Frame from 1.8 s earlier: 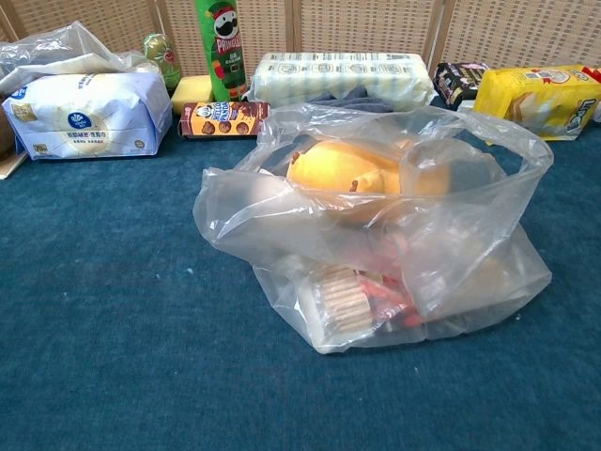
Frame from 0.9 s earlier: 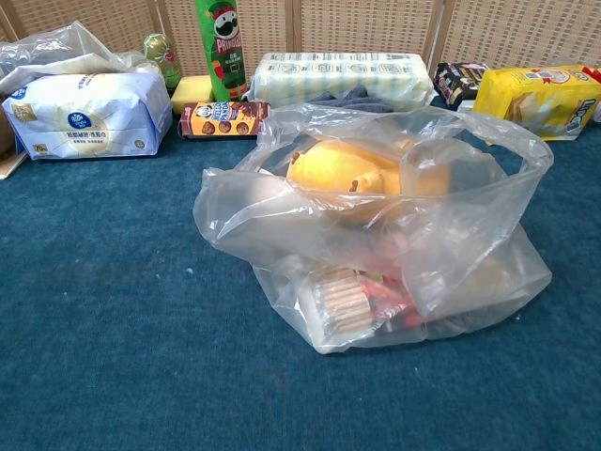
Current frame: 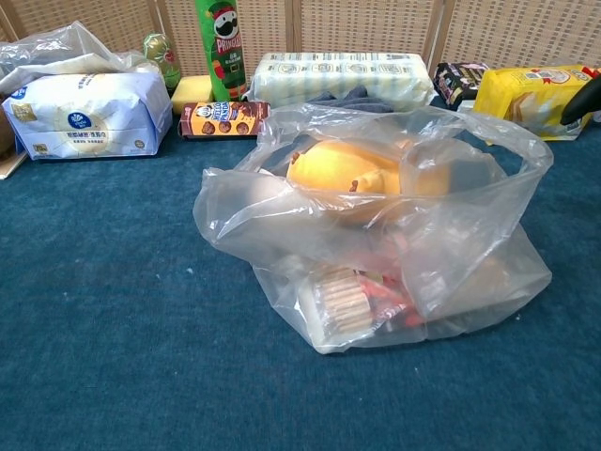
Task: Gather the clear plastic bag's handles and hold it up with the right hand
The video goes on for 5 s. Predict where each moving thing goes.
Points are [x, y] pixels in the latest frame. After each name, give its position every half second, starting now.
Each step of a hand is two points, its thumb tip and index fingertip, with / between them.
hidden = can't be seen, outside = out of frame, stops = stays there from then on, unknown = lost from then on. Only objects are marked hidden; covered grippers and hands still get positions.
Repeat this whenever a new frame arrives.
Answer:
clear plastic bag: [376, 224] [376, 224] [371, 225] [368, 223] [367, 209] [366, 192] [378, 176] [391, 166] [391, 165] [390, 165] [399, 161]
right robot hand: [599, 105]/[562, 122] [539, 129]/[505, 153] [451, 107]/[418, 159] [400, 22]/[351, 132] [384, 1]/[336, 66] [376, 0]/[333, 8] outside outside outside outside outside
left robot hand: outside outside outside outside outside outside outside outside [73, 148]/[149, 19] [169, 160]/[258, 49] [232, 113]/[283, 48]

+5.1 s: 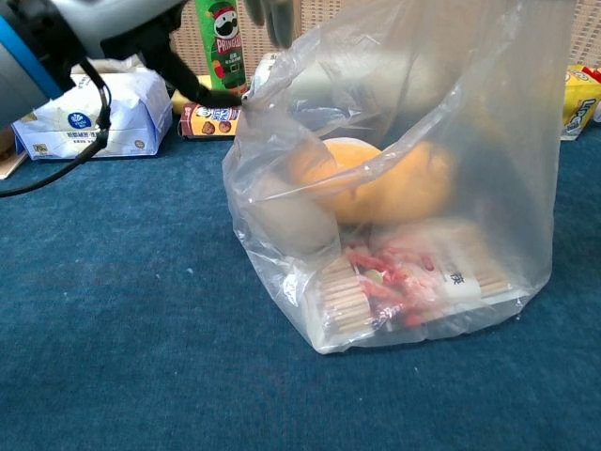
clear plastic bag: [401, 160] [392, 166] [387, 170] [390, 168] [393, 164] [389, 158] [388, 152] [393, 148] [403, 147] [409, 148] [408, 149]
left robot hand: [243, 101]/[285, 46] [205, 129]/[250, 77] [170, 164]/[229, 112] [212, 173]/[270, 119] [262, 138]/[298, 110] [271, 74]/[285, 58] outside outside outside outside outside

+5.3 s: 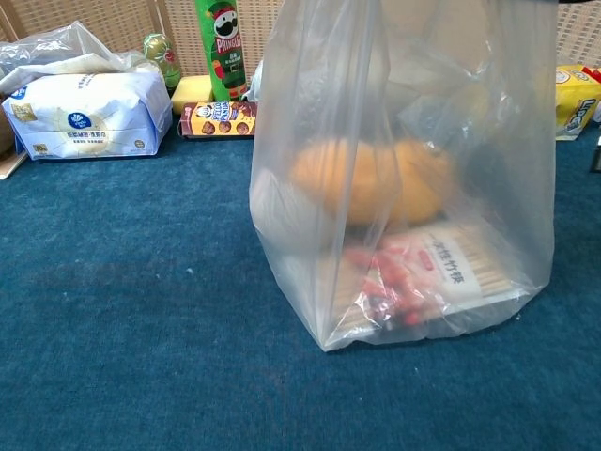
clear plastic bag: [407, 150] [402, 154] [395, 162] [396, 168] [398, 168] [402, 163] [407, 156] [413, 148] [426, 127] [440, 92] [449, 61]
orange plush toy: [373, 182] [374, 182] [374, 182] [374, 182] [374, 182] [374, 182] [374, 182] [375, 183] [385, 182] [408, 155] [432, 120]
pack of bamboo chopsticks: [410, 280] [411, 279] [411, 279] [411, 279] [411, 279] [411, 279] [411, 279] [412, 278] [417, 264] [425, 225] [434, 184]
small white item: [294, 212] [295, 211] [295, 211] [295, 211] [295, 211] [295, 211] [295, 211] [298, 210] [312, 200] [329, 165] [342, 126]
left robot hand: outside outside outside outside outside outside outside [26, 25]/[70, 0] [11, 83]/[33, 30] outside outside

